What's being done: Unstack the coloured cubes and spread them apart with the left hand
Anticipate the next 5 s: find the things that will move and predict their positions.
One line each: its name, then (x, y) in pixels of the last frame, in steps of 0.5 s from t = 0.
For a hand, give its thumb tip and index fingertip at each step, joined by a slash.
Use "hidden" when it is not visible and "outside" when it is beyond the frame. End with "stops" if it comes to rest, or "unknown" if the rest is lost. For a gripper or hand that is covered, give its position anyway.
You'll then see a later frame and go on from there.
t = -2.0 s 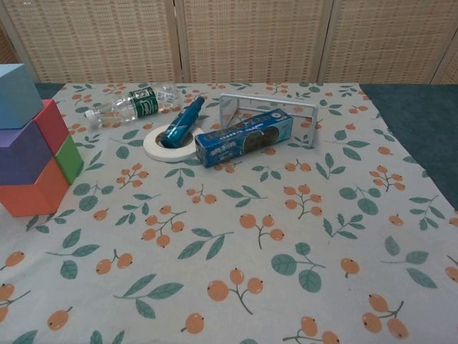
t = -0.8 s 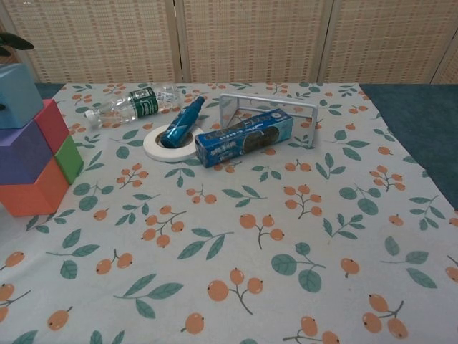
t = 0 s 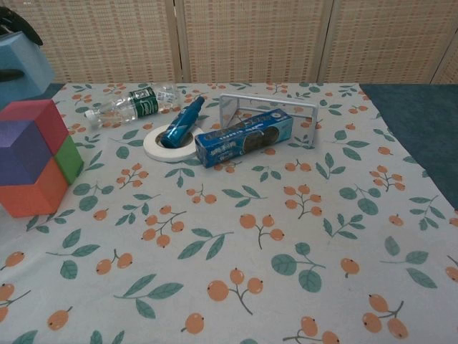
light blue cube: (19, 67) (101, 102) (164, 160) (184, 181) stops
purple cube: (16, 153) (16, 153) (16, 153) (16, 153) (16, 153) (16, 153) (13, 152) (9, 152) (6, 155) (2, 162) (0, 164)
orange cube: (31, 186) (31, 186) (31, 186) (31, 186) (31, 186) (31, 186) (29, 186) (26, 186) (24, 185) (18, 185) (12, 185)
left robot hand: (23, 74)/(41, 44) (110, 113)/(136, 78) (174, 177)/(203, 128) (175, 179)/(208, 116) (81, 173)/(117, 100) (26, 177)/(64, 110) (11, 180)/(45, 126) (1, 178)/(31, 130) (0, 181)/(22, 128) (0, 183)/(6, 123) outside

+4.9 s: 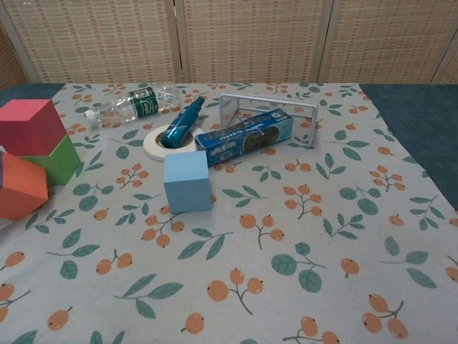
purple cube: (0, 169) (1, 144) (72, 151) (151, 238) (167, 236) (172, 250) stops
red cube: (31, 127) (31, 127) (31, 127) (31, 127) (31, 127) (31, 127) (31, 127) (31, 127) (31, 121) (57, 111) (105, 122)
orange cube: (12, 186) (12, 183) (11, 183) (14, 182) (14, 182) (14, 182) (14, 182) (17, 183) (25, 185) stops
left robot hand: outside outside (83, 166)/(103, 131) (157, 259)/(183, 217) (171, 247)/(224, 173) (147, 213)/(198, 131) (52, 128)/(81, 60) (35, 134)/(65, 80) (39, 129)/(62, 91) (68, 118)/(84, 90) (114, 127)/(128, 101)

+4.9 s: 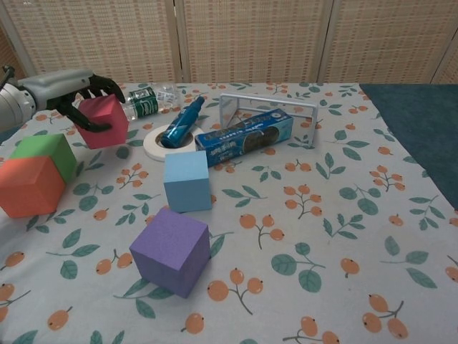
red cube: (101, 121) (119, 125) (130, 128) stops
orange cube: (28, 186) (28, 186) (28, 186) (28, 186) (28, 186) (28, 186) (61, 183) (86, 177) (86, 177) (83, 182) (70, 173)
left robot hand: (111, 126)/(125, 102) (127, 132)/(144, 95) (127, 141)/(150, 91) (57, 155)/(94, 92) outside outside (12, 225)/(53, 175) (31, 191)/(72, 122) (75, 200)/(117, 145) (84, 197)/(120, 148) (73, 187)/(105, 148)

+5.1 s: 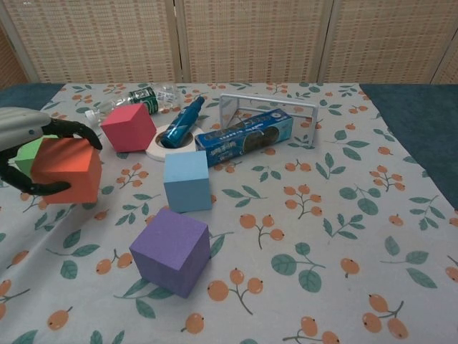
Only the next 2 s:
orange cube: (67, 171) (1, 193) (0, 214) stops
left robot hand: (70, 185)/(101, 148) (0, 208)/(14, 163) (0, 229)/(6, 185) outside outside

